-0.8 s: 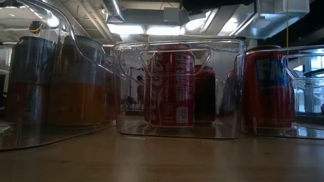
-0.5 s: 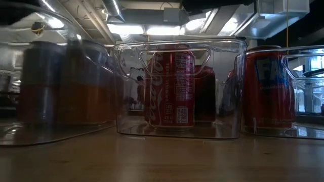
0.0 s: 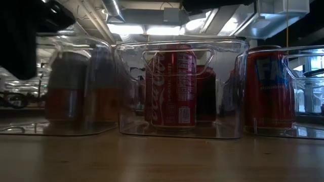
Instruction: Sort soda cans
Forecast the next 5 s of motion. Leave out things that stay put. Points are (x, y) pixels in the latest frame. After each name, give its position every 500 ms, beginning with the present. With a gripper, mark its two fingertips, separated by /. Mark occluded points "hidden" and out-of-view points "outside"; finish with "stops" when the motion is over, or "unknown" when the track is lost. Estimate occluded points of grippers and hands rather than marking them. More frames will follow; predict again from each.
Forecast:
clear plastic bin with two-tone cans: (63, 86) (68, 88) (68, 88) (68, 88) (71, 88) (87, 88) (88, 88) (96, 89) stops
clear plastic bin with Coca-Cola cans: (181, 89) (186, 89) (186, 89) (186, 89) (189, 89) (204, 89) (205, 89) (214, 89) (216, 89) stops
clear plastic bin with Fanta cans: (280, 93) (282, 93) (282, 93) (282, 93) (284, 93) (291, 93) (291, 93) (295, 94) stops
silver and red can: (66, 88) (78, 91) (78, 91) (78, 91) (80, 91) (87, 91) (88, 91) (95, 92) stops
silver and orange can: (103, 88) (109, 91) (109, 91) (109, 91) (111, 91) (120, 92) (121, 92) (127, 92) stops
red Coca-Cola can: (174, 87) (178, 87) (178, 87) (178, 87) (181, 87) (192, 87) (193, 87) (199, 88) (201, 88) stops
red Coca-Cola can: (160, 91) (163, 91) (163, 91) (163, 91) (164, 91) (170, 91) (170, 91) (174, 91) (176, 91) stops
red strawberry Fanta can: (268, 89) (272, 89) (272, 89) (272, 89) (274, 89) (286, 89) (287, 89) (292, 90) (294, 90) stops
robot's left gripper: (36, 84)/(35, 84) (80, 91)/(79, 91) (43, 5)/(43, 5) (13, 45)/(13, 45) (26, 97)/(26, 97) (50, 100)/(50, 100) (54, 95)/(54, 95) (78, 102)/(78, 102) (79, 95)/(79, 95) (75, 49)/(75, 49) (86, 27)/(86, 27)
robot's right gripper: outside/(185, 8) outside/(185, 9) outside/(187, 12) outside/(187, 12) outside/(187, 12) outside/(187, 12) outside/(187, 12) outside/(188, 13) outside/(188, 14) outside outside/(170, 17)

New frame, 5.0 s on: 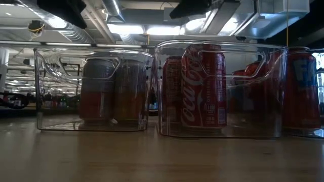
robot's left gripper: (86, 27)/(86, 27) (97, 26)/(97, 26) (107, 13)/(107, 13) (96, 30)/(96, 30) (83, 39)/(83, 39) (81, 40)/(81, 40) stops
robot's right gripper: outside/(170, 17) (200, 11)/(193, 29) (239, 15)/(225, 32) (266, 13)/(250, 30) (268, 18)/(251, 34) (265, 35)/(249, 50) (262, 43)/(249, 56) stops

